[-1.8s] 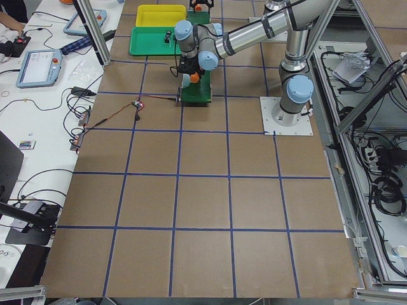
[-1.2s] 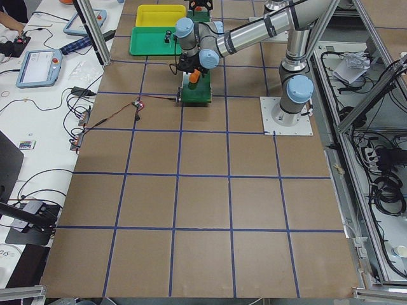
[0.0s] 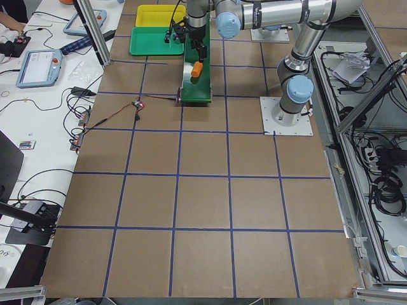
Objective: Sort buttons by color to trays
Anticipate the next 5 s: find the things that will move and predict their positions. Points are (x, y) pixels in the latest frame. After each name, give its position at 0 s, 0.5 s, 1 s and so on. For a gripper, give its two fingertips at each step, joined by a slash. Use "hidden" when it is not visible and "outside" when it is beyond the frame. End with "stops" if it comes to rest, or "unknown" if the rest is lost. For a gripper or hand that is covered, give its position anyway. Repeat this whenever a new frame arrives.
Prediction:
orange cylinder: (196, 69) (196, 67) (196, 64) (196, 62) (197, 59) (197, 57) (197, 55) (197, 52) (197, 50) (197, 48) (197, 46)
yellow push button: hidden (196, 36) (196, 35) (196, 33) (197, 31) (197, 29) (197, 27) (197, 25) (197, 23) (197, 21) (197, 20)
yellow push button: hidden (198, 24) hidden hidden hidden (169, 20) stops
robot's left gripper: (201, 63)/(194, 50) (192, 56)/(190, 43) (180, 52)/(182, 39) (177, 49)/(180, 36) (182, 47)/(185, 34) (185, 44)/(188, 31) (184, 42)/(186, 30) (184, 44)/(185, 31) stops
robot's right gripper: (205, 19)/(192, 18) (202, 21)/(190, 20) (199, 22)/(192, 22) (186, 14)/(181, 13) (173, 16)/(168, 15) (183, 9)/(171, 8) (201, 10)/(188, 9) (204, 15)/(191, 14) (206, 19)/(192, 20) (205, 21)/(192, 22) (199, 18)/(193, 18)

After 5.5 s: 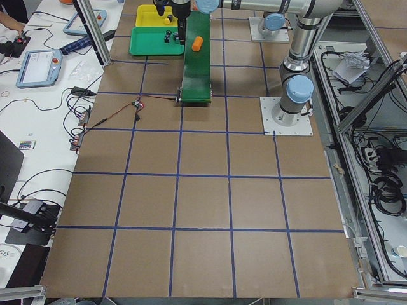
orange cylinder: (197, 44) (197, 42) (198, 39) (198, 37) (198, 35) (198, 33) (198, 31) (198, 29) (198, 27) (198, 25) (198, 24)
robot's left gripper: (183, 45)/(184, 32) (188, 43)/(188, 31) (189, 45)/(190, 33) (191, 48)/(193, 37) stops
robot's right gripper: (182, 6)/(176, 5) (171, 8)/(165, 6) (175, 5)/(164, 4) outside outside outside outside outside outside stops

